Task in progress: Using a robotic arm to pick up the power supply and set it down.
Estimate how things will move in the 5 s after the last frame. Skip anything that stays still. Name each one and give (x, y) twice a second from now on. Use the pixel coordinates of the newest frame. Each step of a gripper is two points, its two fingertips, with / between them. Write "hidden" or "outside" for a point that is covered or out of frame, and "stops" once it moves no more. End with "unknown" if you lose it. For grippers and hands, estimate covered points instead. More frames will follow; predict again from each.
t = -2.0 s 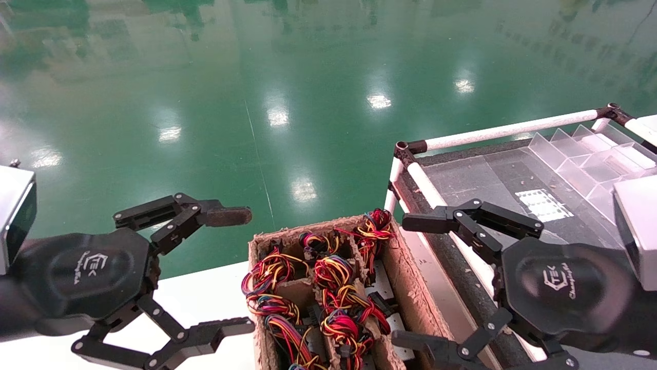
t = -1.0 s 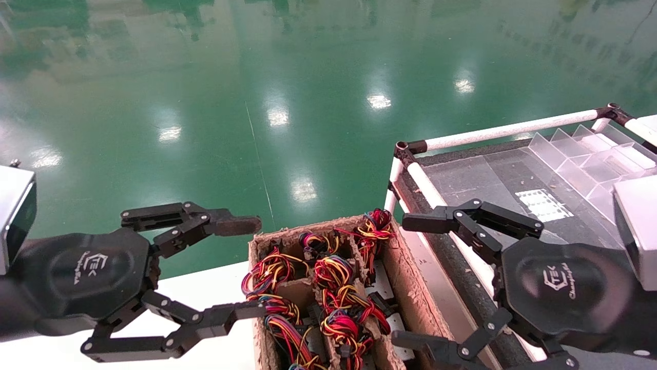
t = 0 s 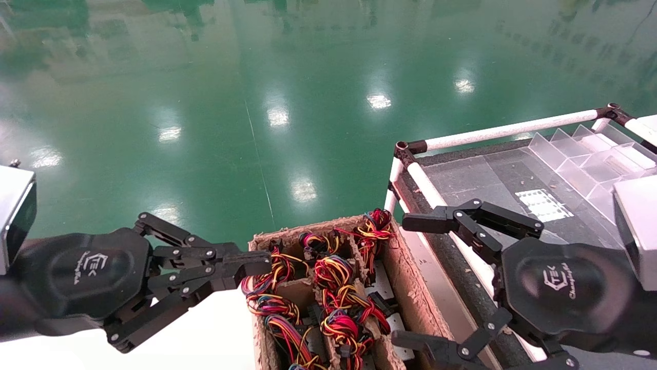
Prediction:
grey power supply with cables: (383, 335) (383, 335) (383, 335) (383, 335) (383, 335) (383, 335) (383, 335) (383, 335) (383, 335) (382, 332) (379, 310)
robot's left gripper: (159, 269)/(161, 257) (159, 268)/(161, 258) (154, 284)/(160, 244) (137, 310)/(152, 226) (123, 326)/(145, 218) stops
robot's right gripper: (359, 305)/(373, 214) (363, 301)/(377, 215) (372, 293)/(387, 232) (366, 303)/(378, 253) (360, 309)/(367, 259) (352, 305)/(357, 255) (343, 309)/(346, 259) (336, 309)/(337, 266) (332, 305)/(332, 281) (332, 284)/(333, 272) (342, 250)/(344, 239)

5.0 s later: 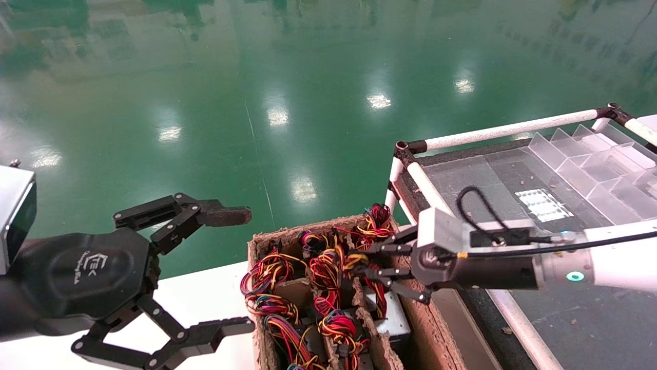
grey power supply with cables: (379, 310) (386, 254) (393, 189) (460, 171) (507, 171) (523, 199) (520, 209) (511, 214) (503, 219) (483, 200) (454, 162)
robot's right gripper: (342, 250)/(344, 239) (358, 178)/(362, 167) (390, 75)/(395, 63) (465, 40)/(471, 28) (529, 87)/(534, 76) (543, 114)/(547, 103) (562, 119)/(567, 108) (540, 141)/(544, 131) (481, 134)/(484, 125) (456, 114)/(459, 105) (447, 90)/(450, 81)

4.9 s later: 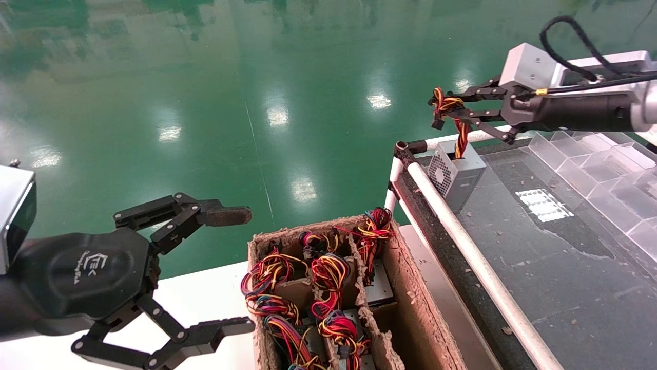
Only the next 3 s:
grey power supply with cables: (455, 168) (451, 142) stops
robot's right gripper: (447, 95)/(450, 87) (450, 69)/(454, 60) (446, 74)/(450, 66) (449, 71)/(453, 63) (448, 67)/(453, 59) (444, 65)/(455, 47) (439, 26)/(469, 0)

